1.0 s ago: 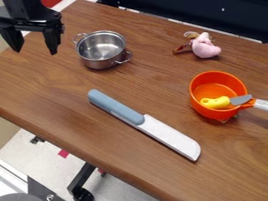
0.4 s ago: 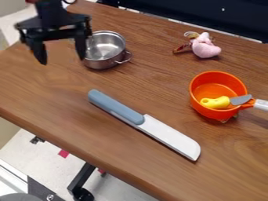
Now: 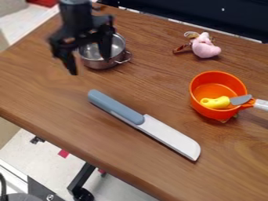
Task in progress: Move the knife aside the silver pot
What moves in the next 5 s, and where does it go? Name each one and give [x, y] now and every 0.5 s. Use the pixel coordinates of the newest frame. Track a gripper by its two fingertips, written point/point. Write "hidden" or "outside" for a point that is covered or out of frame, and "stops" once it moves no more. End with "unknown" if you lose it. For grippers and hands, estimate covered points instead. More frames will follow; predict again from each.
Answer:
large knife with blue handle and white blade: [144, 125] [144, 125] [144, 125] [144, 124] [143, 123] [140, 120] [129, 112] [123, 102] [115, 98] [105, 94] [96, 90]
black robot gripper: [74, 75]/[107, 61] [92, 102]/[119, 83] [100, 119]/[121, 98] [106, 123]/[120, 107] [111, 117]/[121, 106] [112, 103]/[128, 96] [114, 86]/[132, 84] [118, 73]/[137, 75] [119, 75]/[134, 79] [120, 79]/[130, 86] [120, 83]/[125, 92]

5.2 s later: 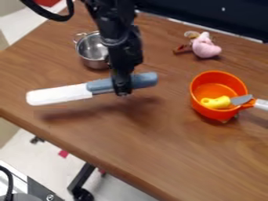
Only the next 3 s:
large knife with blue handle and white blade: [92, 89] [98, 94] [101, 95] stops
black robot gripper: [120, 84]/[124, 94] [126, 95]/[125, 105] [126, 87]/[126, 104] [124, 76]/[126, 98] [123, 63]/[128, 86] [116, 48]/[133, 64] [111, 29]/[142, 37]

